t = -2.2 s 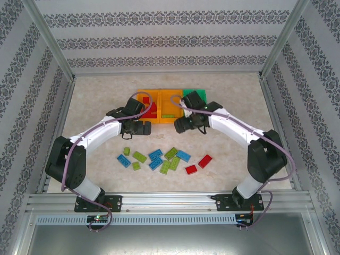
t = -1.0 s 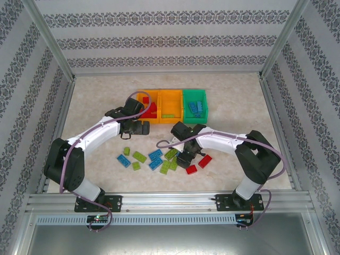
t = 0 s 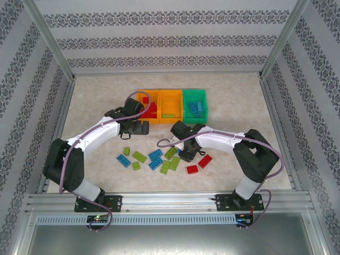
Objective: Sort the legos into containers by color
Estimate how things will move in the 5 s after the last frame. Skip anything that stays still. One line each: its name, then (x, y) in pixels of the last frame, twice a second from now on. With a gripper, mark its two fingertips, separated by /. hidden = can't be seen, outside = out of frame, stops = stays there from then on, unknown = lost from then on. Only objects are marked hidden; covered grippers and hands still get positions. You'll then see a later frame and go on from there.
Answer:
blue lego brick: (184, 154) (186, 145) (188, 135) (191, 124) (193, 113) stops
green lego brick: (171, 153) (170, 153) (170, 153) (170, 153) (170, 153) (170, 153) (170, 153) (170, 153) (170, 138) (169, 121) (169, 106)
robot's left gripper: (125, 128)/(144, 129) (125, 130)/(144, 130) (125, 130)/(144, 131) (126, 131)/(144, 132) (126, 133)/(144, 134) (153, 135)/(168, 144) (164, 142)/(177, 151) (168, 146)/(177, 153) (169, 149)/(174, 153) (171, 132)/(176, 134) (168, 103)/(173, 104)
robot's right gripper: (187, 157)/(190, 152) (187, 151)/(191, 146) (190, 142)/(194, 139) (195, 118)/(200, 117) (195, 111)/(202, 111) (193, 108)/(207, 110) (203, 115)/(218, 118) (212, 122)/(228, 126) (216, 124)/(232, 129) (213, 139)/(228, 142) (207, 151)/(222, 156)

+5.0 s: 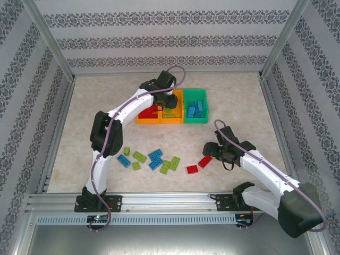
long red lego brick: (205, 161) (205, 161) (208, 163) (202, 152) (177, 121) (155, 103) (153, 105) (154, 106) (154, 106) (154, 106) hidden
robot's left gripper: (168, 103)/(173, 104) (168, 100)/(176, 102) (163, 102)/(178, 105) (152, 100)/(170, 103) (137, 119)/(155, 123) (126, 129)/(145, 133) (122, 141)/(140, 142) (122, 147)/(135, 147) (124, 150)/(134, 150) (127, 151)/(131, 151) (142, 124)/(146, 124)
robot's right gripper: (207, 151)/(222, 156) (204, 157)/(218, 165) (204, 159)/(216, 165) (203, 156)/(208, 158) (173, 111)/(177, 113) (150, 96)/(154, 97) (148, 100)/(157, 103) (148, 98)/(158, 102) (155, 97)/(165, 101) (166, 97)/(177, 101) (182, 117)/(194, 120)

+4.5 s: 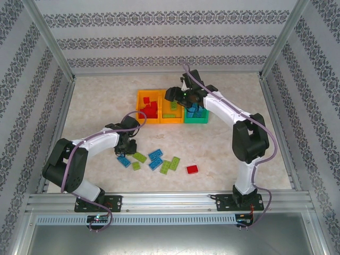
small green lego brick: (127, 152) hidden hidden (172, 110) (175, 111) stops
short red lego brick: (192, 169) (192, 169) (192, 169) (192, 169) (192, 169) hidden hidden hidden hidden hidden (149, 107)
robot's left gripper: (127, 151)/(131, 151) (145, 120)/(149, 120) (165, 100)/(168, 99) (167, 99)/(175, 99) (168, 101)/(178, 100) (165, 103)/(175, 102) (163, 104)/(174, 103) (158, 104)/(169, 103) (133, 112)/(146, 110) (119, 130)/(132, 127) (114, 150)/(128, 144)
robot's right gripper: (167, 98)/(178, 102) (183, 119)/(195, 122) (190, 147)/(204, 147) (186, 163)/(203, 161) (186, 172)/(202, 169) (189, 173)/(203, 171) (189, 170)/(199, 168) (184, 158)/(193, 157) (160, 135)/(168, 134) (147, 114)/(155, 114) (144, 102)/(153, 103)

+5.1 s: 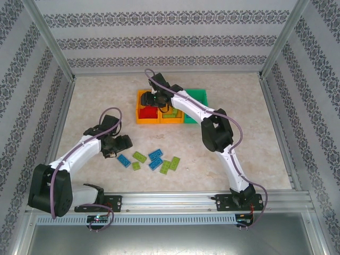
blue lego brick: (124, 160) (124, 160) (124, 160) (133, 152) (156, 131) (179, 109) (192, 103) (195, 108) (196, 110) stops
robot's left gripper: (114, 152)/(128, 146) (115, 159)/(130, 150) (117, 165)/(129, 156) (122, 161)/(127, 157) (127, 137)/(132, 134) (178, 104)/(183, 104) (191, 99)/(196, 98) (183, 100)/(199, 99) (168, 101)/(185, 100) (149, 109)/(166, 107) (141, 113)/(157, 110)
robot's right gripper: (144, 102)/(153, 103) (141, 100)/(152, 102) (141, 101)/(153, 103) (155, 103)/(168, 105) (191, 116)/(206, 120) (204, 142)/(219, 146) (200, 152)/(215, 154) (183, 165)/(198, 159) (171, 173)/(183, 160) (166, 170)/(176, 155) (174, 172)/(182, 155)

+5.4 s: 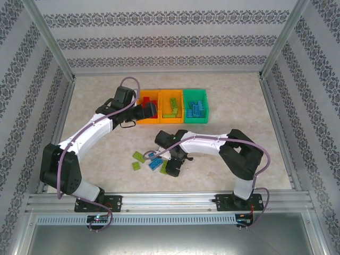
robot's left gripper: (137, 115)/(154, 111) (135, 116)/(152, 112) (133, 117)/(150, 113) (130, 124)/(147, 120) (131, 133)/(149, 133) (138, 149)/(155, 148) (149, 149)/(166, 151) (145, 154)/(162, 155) (147, 157)/(164, 154) (150, 158)/(165, 153) (155, 154)/(166, 151)
robot's right gripper: (174, 172)/(180, 158) (174, 169)/(179, 158) (174, 151)/(180, 142) (169, 113)/(180, 109) (166, 107)/(178, 106) (166, 108)/(180, 107) (170, 109)/(185, 108) (173, 111)/(188, 110) (179, 112)/(195, 112) (186, 112)/(201, 112) (190, 112)/(205, 113)

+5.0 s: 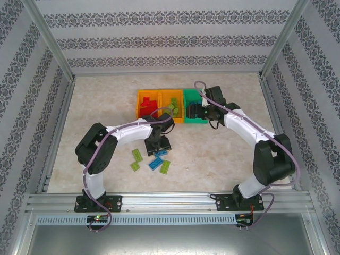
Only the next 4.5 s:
blue lego brick: (160, 153) (173, 142) (185, 131) (192, 124) (195, 113) stops
robot's left gripper: (155, 154)/(166, 151) (166, 142)/(177, 140) (180, 132)/(191, 130) (187, 124)/(197, 122) (190, 111)/(200, 108) (191, 107)/(205, 102) (192, 106)/(208, 101) (168, 102)/(186, 98) (132, 114)/(149, 107) (121, 117)/(139, 110)
robot's right gripper: (190, 112)/(205, 113) (204, 120)/(220, 123) (220, 125)/(236, 130) (220, 131)/(236, 137) (218, 134)/(233, 140) (218, 134)/(233, 141) (216, 133)/(231, 139) (181, 151)/(194, 142) (166, 171)/(174, 155) (162, 177)/(169, 160)

